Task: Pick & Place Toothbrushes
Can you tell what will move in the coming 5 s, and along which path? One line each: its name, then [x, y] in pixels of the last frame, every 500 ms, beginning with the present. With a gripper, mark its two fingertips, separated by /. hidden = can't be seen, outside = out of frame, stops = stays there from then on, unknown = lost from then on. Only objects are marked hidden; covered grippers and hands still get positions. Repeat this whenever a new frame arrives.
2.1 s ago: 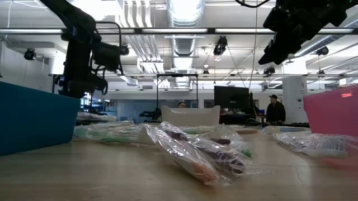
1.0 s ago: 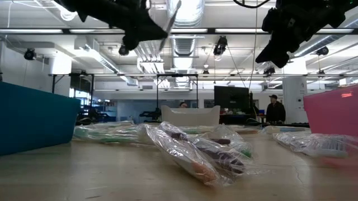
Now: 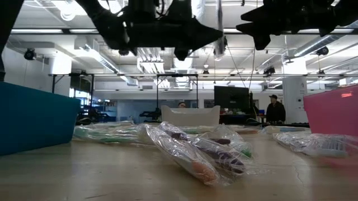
gray wrapped toothbrush: [220, 26] [235, 25] [243, 24] [244, 24] [242, 27] [239, 30] [211, 51] [197, 75] [192, 91] [193, 102] [194, 108]
robot's left gripper: [221, 35]/[221, 34] [241, 30]/[241, 29] [243, 32]/[243, 31] [241, 38]/[244, 34] [202, 67]/[206, 64] [173, 57]/[175, 51] [162, 51]/[163, 43] stops
robot's right gripper: [240, 19]/[236, 28] [239, 19]/[235, 28] [237, 22]/[237, 24] [238, 25]/[237, 26] [238, 30]/[238, 31] [235, 35]/[235, 36] [208, 56]/[209, 57] [195, 81]/[195, 81] [193, 95]/[193, 95] [195, 109]/[195, 109] [196, 118]/[196, 118]

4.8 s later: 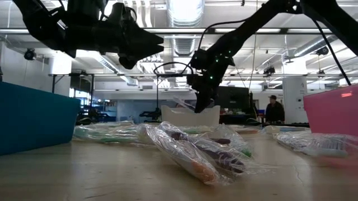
robot's left gripper: [163, 49]/[162, 41] [163, 49]/[162, 41] [163, 49]/[162, 41] [163, 49]/[162, 41] [163, 48]/[162, 41] [163, 49]/[162, 42] [162, 52]/[162, 45] [162, 54]/[162, 47] [161, 57]/[162, 51] stops
robot's right gripper: [196, 114]/[196, 114] [195, 119]/[197, 119] [193, 101]/[196, 102] [194, 72]/[196, 74] [203, 53]/[205, 56] [212, 38]/[213, 41] [217, 19]/[221, 26] [235, 44]/[246, 51] [226, 83]/[243, 92] [222, 109]/[237, 118] [220, 127]/[234, 133]

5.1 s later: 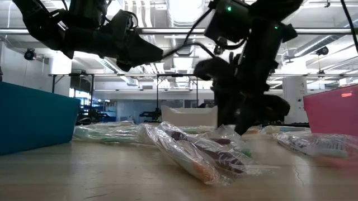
green wrapped toothbrush: [232, 142] [233, 142] [233, 119] [232, 96] [271, 36] [286, 5] [280, 1] [311, 17] [345, 42] [351, 74] [355, 70]
robot's right gripper: [219, 134]/[233, 139] [215, 137]/[224, 139] [213, 134]/[214, 134] [205, 94]/[206, 94] [227, 49]/[227, 50] [249, 19]/[249, 20] [272, 2]/[272, 3] [308, 21]/[308, 22] [328, 49]/[327, 50] [340, 78]/[338, 78] outside

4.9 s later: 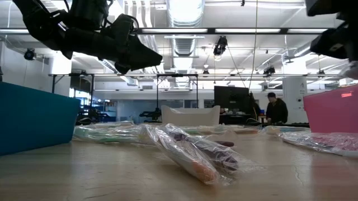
robot's right gripper: outside outside outside outside outside outside/[353, 44] [334, 59]/[326, 63] [306, 81]/[301, 82] [303, 93]/[297, 92] [304, 115]/[299, 112] [308, 132]/[304, 129]

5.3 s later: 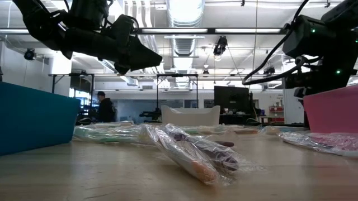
orange wrapped toothbrush: [294, 131] [289, 130] [273, 115] [234, 71] [215, 43] [211, 35] [213, 32] [213, 32] [210, 31] [184, 29] [108, 26]
robot's left gripper: [159, 63]/[161, 59] [159, 63]/[161, 59] [159, 63]/[161, 59] [159, 63]/[161, 59] [161, 58]/[164, 52] [164, 38]/[165, 32] [185, 28]/[186, 23] [207, 24]/[208, 20] [214, 18]/[214, 17] [191, 19]/[191, 18] [118, 20]/[118, 19]
robot's right gripper: [311, 137]/[307, 134] [310, 138]/[309, 137] [289, 120]/[288, 120] [233, 74]/[233, 75] [214, 44]/[214, 44] [210, 38]/[210, 39] [212, 36]/[212, 36] [212, 34]/[212, 35] [212, 35]/[212, 36] [220, 31]/[217, 36] [227, 25]/[230, 25]

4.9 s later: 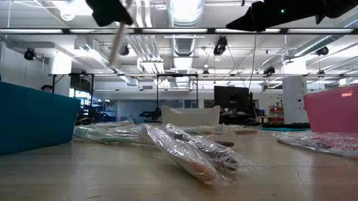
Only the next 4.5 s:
orange wrapped toothbrush: [121, 27] [55, 21] [23, 18] [11, 20] [8, 36] [7, 64] [6, 81] hidden hidden hidden
robot's left gripper: [130, 23]/[130, 22] [62, 25]/[61, 24] [34, 28]/[34, 27] [5, 30]/[3, 28] outside outside outside outside outside [75, 49]/[67, 46]

